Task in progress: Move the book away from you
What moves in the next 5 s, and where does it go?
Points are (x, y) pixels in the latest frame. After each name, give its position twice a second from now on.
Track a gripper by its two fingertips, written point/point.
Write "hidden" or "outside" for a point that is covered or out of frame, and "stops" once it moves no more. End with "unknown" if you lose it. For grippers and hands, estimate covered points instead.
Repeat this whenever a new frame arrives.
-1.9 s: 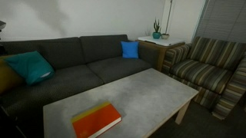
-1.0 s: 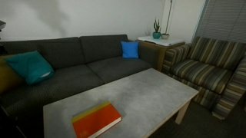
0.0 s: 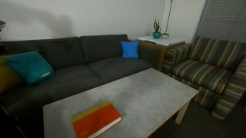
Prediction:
gripper: outside (12, 26)/outside (15, 28)/outside (63, 51)/(48, 43) (71, 83)/(59, 70) (83, 81)/(69, 72) (135, 90)/(115, 85) (139, 89)/(121, 84) (116, 106)/(103, 97) (113, 120)/(102, 109) (115, 118)/(104, 107)

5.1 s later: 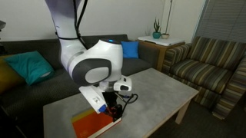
orange and yellow book: (96, 120) (96, 120) (96, 120) (96, 120) (96, 120) (95, 120) (91, 119) (88, 118) (85, 117) (82, 116) (80, 116)
gripper: (115, 119)/(104, 108) (125, 130)/(115, 117) outside/(117, 129) (123, 136)/(119, 131) (116, 129)/(116, 129) (114, 127)/(114, 127) (111, 124)/(111, 124) (106, 121)/(106, 121) (103, 118)/(103, 118) (101, 117)/(101, 116) (101, 117)/(99, 113)

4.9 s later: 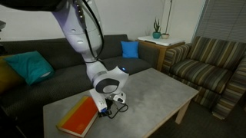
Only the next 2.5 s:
gripper: (101, 117)/(100, 114) (104, 120)/(98, 112) (112, 125)/(103, 114) (113, 124)/(104, 112) (111, 121)/(101, 109) (108, 119)/(97, 107)

